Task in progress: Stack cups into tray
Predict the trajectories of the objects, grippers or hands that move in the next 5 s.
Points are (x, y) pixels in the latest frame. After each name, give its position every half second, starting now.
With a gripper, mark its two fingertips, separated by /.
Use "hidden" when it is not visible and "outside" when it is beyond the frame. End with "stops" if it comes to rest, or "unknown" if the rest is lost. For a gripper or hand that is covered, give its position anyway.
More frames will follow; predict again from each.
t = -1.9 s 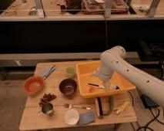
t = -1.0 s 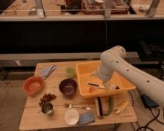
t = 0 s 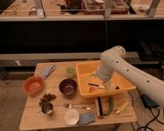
robot's right gripper: (105, 89)/(91, 77) (103, 85)/(90, 72) (94, 70)/(81, 58) (84, 63)/(72, 52) (85, 63)/(72, 52) (76, 63)/(63, 52) (72, 66)/(60, 55) (69, 66)/(57, 56) (68, 68)/(55, 59) (68, 70)/(55, 62) (69, 69)/(56, 62)

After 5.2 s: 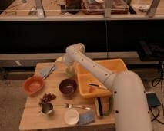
small green cup: (70, 72) (70, 72) (70, 72) (70, 72) (69, 72) (70, 70) (70, 64) (71, 64) (67, 70) (64, 77) (62, 91)
robot's right gripper: (69, 69)/(56, 62) (70, 70)/(57, 64) (70, 71)/(57, 66) (68, 72)/(59, 69) (66, 71)/(63, 71) (67, 70)/(65, 69) (68, 62)/(65, 61) (68, 62)/(65, 61) (68, 62)/(65, 61) (61, 70)/(58, 70) (58, 91)/(54, 91)

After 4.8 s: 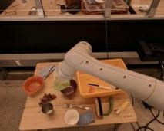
small green cup: (62, 84) (63, 102) (64, 103) (67, 104) (69, 105) (70, 109) (72, 112) (73, 114) (73, 116) (72, 117) (72, 117)
robot's right gripper: (58, 82)/(54, 81) (60, 100)/(56, 100) (61, 100)/(57, 100) (64, 100)/(60, 100) (64, 104)/(61, 104) (66, 107)/(62, 108) (70, 111)/(63, 111) (76, 110)/(57, 111) (78, 109)/(57, 111) (79, 106)/(58, 105) (79, 106)/(58, 104)

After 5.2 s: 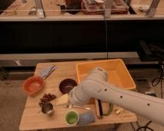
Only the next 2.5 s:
robot's right gripper: (79, 106)/(58, 104) (73, 97)/(52, 97) (63, 94)/(43, 96) (65, 98)/(45, 100) (63, 100)/(44, 102) (63, 103)/(43, 106)

